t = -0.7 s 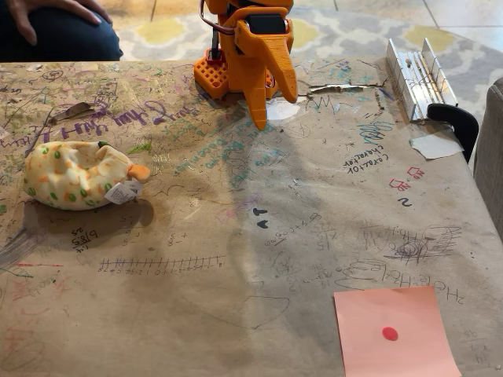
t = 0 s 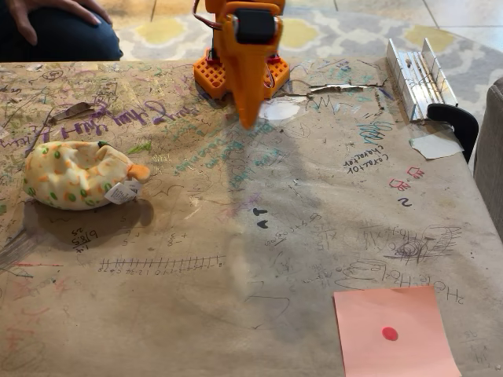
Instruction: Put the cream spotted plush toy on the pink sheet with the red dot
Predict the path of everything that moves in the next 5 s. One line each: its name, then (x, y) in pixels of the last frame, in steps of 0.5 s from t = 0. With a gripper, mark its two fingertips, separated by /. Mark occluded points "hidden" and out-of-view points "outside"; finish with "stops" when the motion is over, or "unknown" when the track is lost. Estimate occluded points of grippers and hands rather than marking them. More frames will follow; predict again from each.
cream spotted plush toy: (81, 175) (80, 176) (79, 176) (79, 177) (79, 177) (78, 178) (72, 166) (136, 125) (204, 93) hidden hidden
orange robot gripper: (247, 129)/(248, 124) (168, 150)/(167, 154) (89, 171)/(87, 184) (78, 173)/(80, 190) (85, 172)/(89, 189) (85, 172)/(95, 205) (80, 167)/(86, 191) (149, 144)/(151, 156) (222, 126)/(224, 137) outside outside

